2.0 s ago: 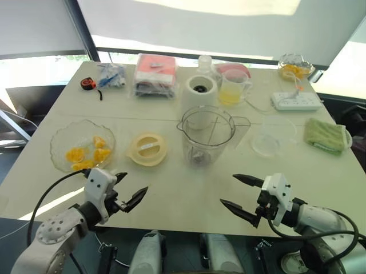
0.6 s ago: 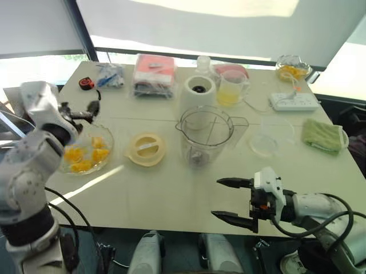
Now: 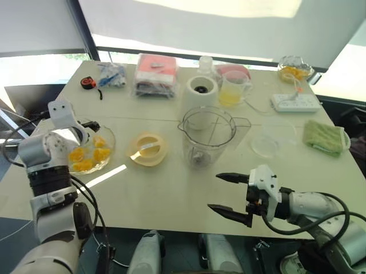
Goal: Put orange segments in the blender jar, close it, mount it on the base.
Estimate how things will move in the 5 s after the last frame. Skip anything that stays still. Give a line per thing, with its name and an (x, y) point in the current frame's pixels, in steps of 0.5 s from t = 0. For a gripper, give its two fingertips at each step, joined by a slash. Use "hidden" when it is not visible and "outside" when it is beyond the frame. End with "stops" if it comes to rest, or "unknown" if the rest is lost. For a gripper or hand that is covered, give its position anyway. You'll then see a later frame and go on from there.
orange segment: (99, 142) (99, 142) (99, 142) (95, 140) (113, 129) (174, 112) (217, 111) (209, 130) (201, 148) (199, 151) (199, 151)
left gripper: (75, 127)/(97, 125) (89, 138)/(109, 136) (90, 138)/(108, 136) (91, 138)/(101, 140) (110, 127)/(118, 132) (173, 108)/(178, 118) (213, 102)/(216, 117) (189, 103)/(194, 122) (166, 104)/(173, 127) (161, 126)/(170, 155) (164, 135)/(174, 161)
right gripper: (216, 175)/(207, 204) (216, 176)/(206, 205) (214, 176)/(205, 204) (213, 175)/(203, 203) (225, 172)/(212, 196) (256, 168)/(237, 183) (280, 160)/(255, 169) (295, 158)/(267, 162) (309, 155)/(278, 155) (310, 150)/(281, 148) (309, 148)/(283, 147)

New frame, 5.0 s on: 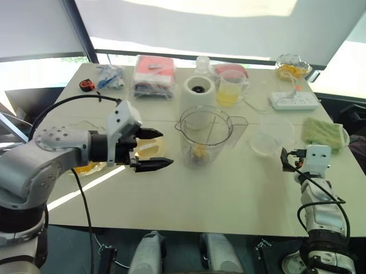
clear plastic measuring cup: (273, 137) (268, 136) (268, 138) (289, 73) (243, 75) (234, 83) (231, 87) (228, 91) (252, 73) (309, 98) (297, 123)
clear blender jar: (207, 136) (202, 136) stops
left gripper: (164, 135)/(174, 161) (162, 139)/(172, 166) (161, 146)/(171, 174) (150, 135)/(161, 160) (146, 130)/(157, 154) (146, 132)/(158, 155) (148, 130)/(160, 153) (149, 129)/(161, 152) (150, 130)/(162, 152) (161, 130)/(173, 155) (159, 131)/(170, 156)
right gripper: (309, 148)/(283, 147) (299, 140)/(280, 139) (289, 140)/(280, 140) (316, 73)/(308, 78) (273, 54)/(269, 59) (258, 55)/(255, 61) (250, 55)/(248, 61) (242, 54)/(241, 62) (284, 64)/(278, 71) (339, 102)/(331, 104) (316, 127)/(308, 127)

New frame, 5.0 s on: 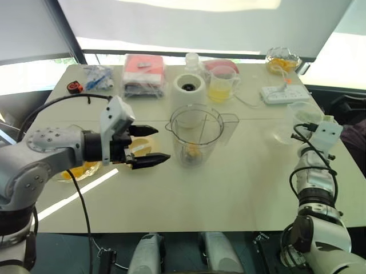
clear plastic measuring cup: (297, 123) (281, 131) (281, 131) (281, 131) (289, 135) stops
yellow blender lid: (148, 150) (148, 150) (148, 150) (148, 150) (148, 150) (147, 149) (146, 149) (167, 125) (212, 93) (218, 108) (212, 121)
clear blender jar: (199, 135) (199, 135) (199, 135) (199, 135) (206, 136) stops
left gripper: (159, 131)/(170, 156) (156, 132)/(169, 155) (154, 130)/(166, 153) (134, 131)/(146, 153) (142, 131)/(151, 148) (149, 135)/(156, 151) (154, 139)/(156, 147) (179, 115)/(180, 124) (228, 82)/(227, 93) (233, 98)/(232, 109) (226, 113)/(225, 122)
right gripper: (316, 127)/(308, 127) (301, 135)/(292, 134) (309, 140)/(284, 141) (332, 154)/(303, 150) (298, 177)/(277, 185) (286, 164)/(266, 178) (278, 159)/(258, 173) (272, 155)/(252, 167) (267, 149)/(246, 159) (267, 149)/(245, 157) (266, 148)/(243, 154)

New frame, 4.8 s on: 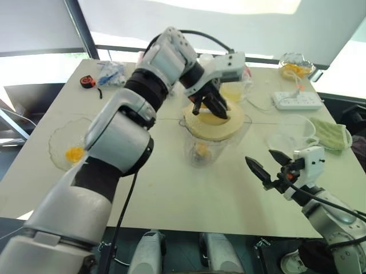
orange segment: (199, 151) (199, 151) (200, 153) (201, 154) (202, 154) (206, 155) (210, 155) (209, 155) (210, 141) (219, 76) (219, 56)
clear plastic measuring cup: (290, 135) (290, 135) (290, 135) (290, 135) (290, 135) (293, 137) (298, 140) (298, 140) (298, 140) (298, 140) hidden
yellow blender lid: (214, 119) (210, 125) (209, 131) (209, 133) (210, 130) (213, 129) (218, 129) (216, 128) (220, 112) (236, 33) (237, 7)
clear blender jar: (207, 136) (207, 136) (207, 140) (208, 141) (209, 141) (212, 141) (216, 142) (215, 141) (217, 126) (229, 57) (229, 36)
left gripper: (228, 110)/(226, 119) (223, 118)/(222, 127) (222, 124)/(221, 133) (221, 125)/(221, 133) (222, 121)/(222, 130) (225, 119)/(226, 127) (229, 119)/(231, 126) (220, 80)/(229, 95) (192, 57)/(206, 77) (162, 102)/(177, 117) (148, 121)/(164, 133)
right gripper: (269, 150)/(245, 156) (263, 145)/(240, 151) (253, 138)/(232, 147) (247, 134)/(230, 141) (243, 132)/(233, 138) (243, 133)/(236, 137) (246, 134)/(240, 138) (246, 133)/(240, 137) (250, 117)/(244, 121) (266, 44)/(260, 48) (267, 21)/(261, 25)

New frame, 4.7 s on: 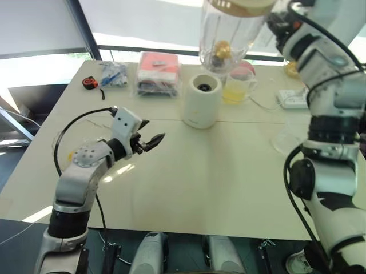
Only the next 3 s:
orange segment: (222, 50) (217, 60) (212, 70) (209, 76) stops
yellow blender lid: (243, 1) (233, 11) (222, 20) (215, 26) stops
clear blender jar: (234, 30) (226, 40) (219, 50) (213, 56) (212, 56) (214, 56) (216, 56)
left gripper: (150, 120)/(165, 133) (147, 121)/(163, 133) (144, 121)/(160, 132) (142, 121)/(159, 131) (146, 121)/(163, 131) (149, 125)/(165, 135) (149, 132)/(164, 142)
right gripper: (273, 14)/(267, 19) (263, 26)/(257, 30) (253, 38)/(246, 41) (246, 45)/(239, 47) (249, 46)/(239, 49) (260, 66)/(240, 69) (266, 94)/(243, 98)

